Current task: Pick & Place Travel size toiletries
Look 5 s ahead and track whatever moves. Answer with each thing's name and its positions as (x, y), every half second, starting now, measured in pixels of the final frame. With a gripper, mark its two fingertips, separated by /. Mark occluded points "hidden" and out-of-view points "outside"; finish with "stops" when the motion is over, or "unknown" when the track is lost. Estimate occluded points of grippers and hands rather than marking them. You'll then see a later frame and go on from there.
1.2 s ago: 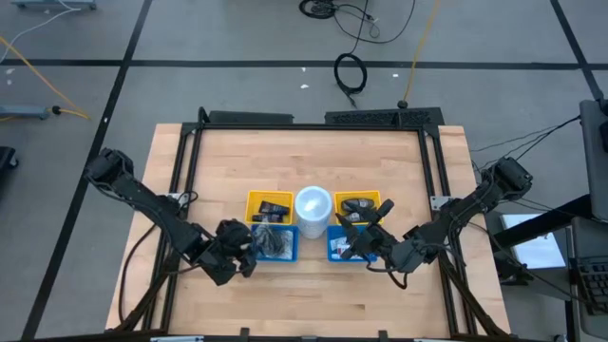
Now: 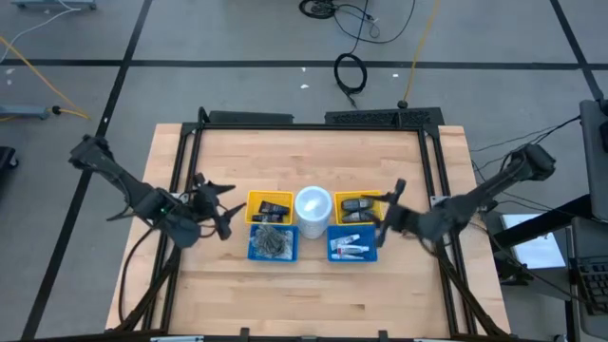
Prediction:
robot's left gripper: (238, 188)/(247, 205) (234, 169)/(242, 185) (225, 169)/(232, 183) (232, 181)/(236, 194) stops
robot's right gripper: (356, 206)/(360, 196) (395, 170)/(399, 162) (397, 174)/(401, 166) (392, 196)/(393, 187) (387, 212)/(386, 202) (385, 204)/(383, 197) (378, 206)/(378, 202) stops

